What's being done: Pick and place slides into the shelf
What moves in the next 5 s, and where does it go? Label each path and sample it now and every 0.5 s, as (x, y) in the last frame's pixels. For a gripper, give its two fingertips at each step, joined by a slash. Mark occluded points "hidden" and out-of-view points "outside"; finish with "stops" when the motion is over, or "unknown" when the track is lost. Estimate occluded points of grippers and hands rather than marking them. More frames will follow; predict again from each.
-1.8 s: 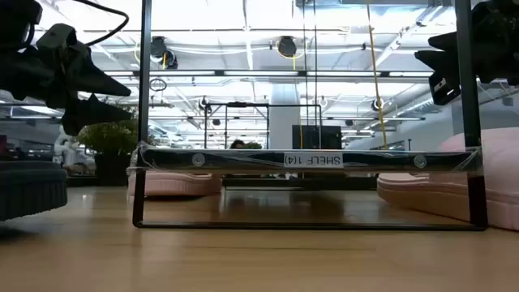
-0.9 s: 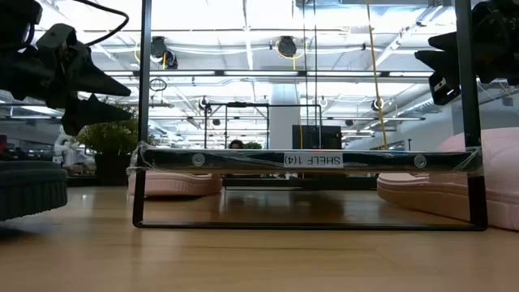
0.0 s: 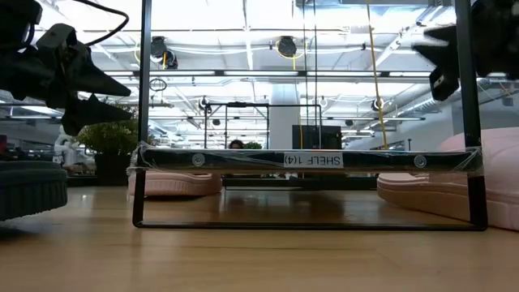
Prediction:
robot's left gripper: (131, 114)/(131, 93) (132, 114)/(132, 93) (139, 52)/(135, 24) (159, 12)/outside outside (169, 41)/(171, 10) (186, 33)/(197, 13) (200, 67)/(206, 52) (190, 118)/(192, 105) (189, 120)/(191, 105) (186, 144)/(187, 127)
robot's right gripper: (421, 50)/(412, 61) (420, 26)/(417, 37) outside outside outside outside outside outside stops

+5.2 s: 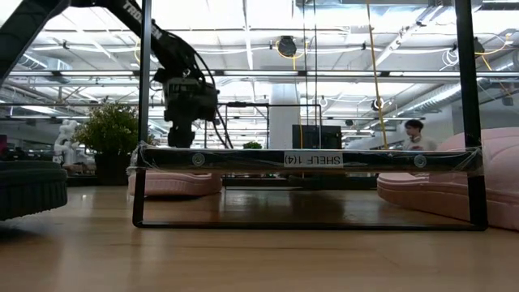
robot's left gripper: (187, 154)/(188, 138) (181, 158)/(181, 142) (177, 168)/(177, 151) (187, 166)/(185, 148) (193, 167)/(190, 150) (192, 166)/(190, 149) (192, 166)/(189, 149) (189, 178)/(188, 160) (190, 172)/(188, 151) (187, 173)/(184, 152) (188, 173)/(183, 152)

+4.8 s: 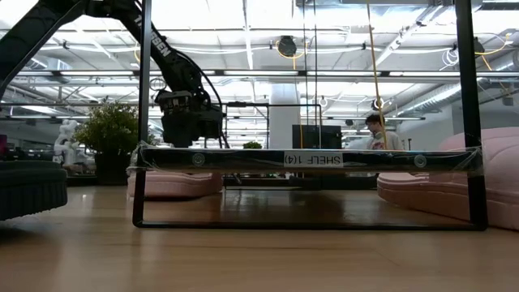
pink slide sandal: (175, 177) (174, 178) (170, 176) (168, 146) (165, 116) (193, 36) (238, 4) (267, 9) (285, 37) (286, 62) (296, 70)
robot's left gripper: (188, 173)/(184, 152) (186, 167)/(184, 158) (172, 166)/(171, 165) (169, 148)/(169, 147) (159, 88)/(159, 88) (176, 14)/(176, 14) outside outside outside (252, 2)/(252, 2) (262, 11)/(262, 11)

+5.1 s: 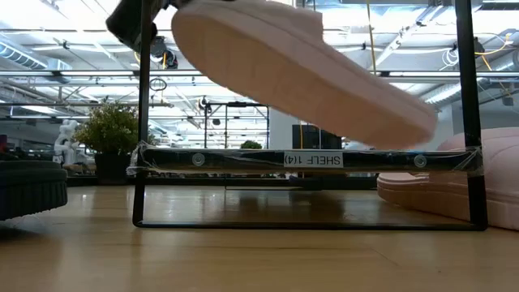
pink slide sandal: (298, 71) (315, 89) (307, 97) (302, 103) (301, 107) (301, 110) (301, 114) stops
pink slide sandal: (477, 181) (487, 180) stops
robot's left gripper: (266, 17)/(266, 17) (272, 38)/(272, 38) (255, 49)/(255, 49) (245, 64)/(245, 64) (240, 70)/(245, 65) (235, 74)/(245, 63) (218, 90)/(247, 61) (203, 103)/(244, 64) (185, 79)/(223, 44) (184, 62)/(214, 34) (184, 68)/(214, 40)
robot's right gripper: outside outside outside outside outside outside outside outside outside outside (481, 6)/(463, 25)

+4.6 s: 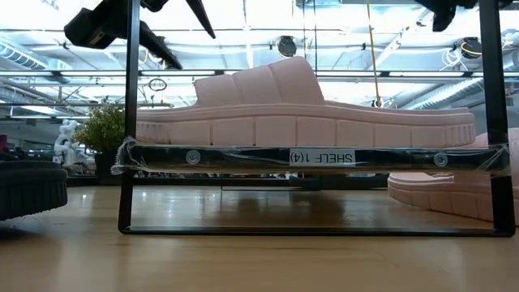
pink slide sandal: (487, 180) (487, 180) (487, 180) (487, 180) (487, 180) (487, 180) (488, 180) (491, 179) (491, 179) (491, 179) (484, 170)
robot's right gripper: outside (494, 2)/(474, 22) outside outside outside outside outside outside outside/(516, 154) outside outside

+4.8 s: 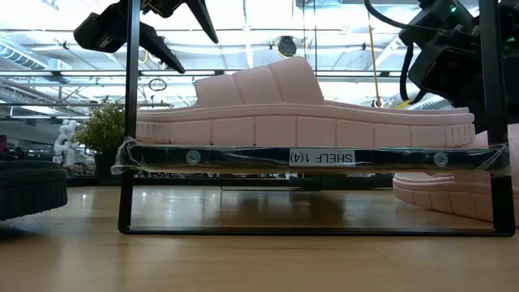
pink slide sandal: (491, 178) (472, 154) (453, 129) (435, 104) (327, 55) (292, 56) (289, 73) (287, 89) (268, 104) (271, 109) (271, 114)
robot's left gripper: (186, 69)/(216, 42) (185, 70)/(215, 42) (183, 72)/(213, 45) (183, 72)/(212, 46) (172, 60)/(195, 42) (173, 50)/(190, 39) (173, 53)/(188, 45) stops
robot's right gripper: outside outside (492, 117)/(492, 118) (425, 72)/(425, 72) (323, 27)/(323, 27) (290, 22)/(290, 22) (273, 26)/(273, 26) (270, 64)/(270, 64) (251, 80)/(251, 80) (253, 83)/(253, 83) (252, 92)/(252, 92)

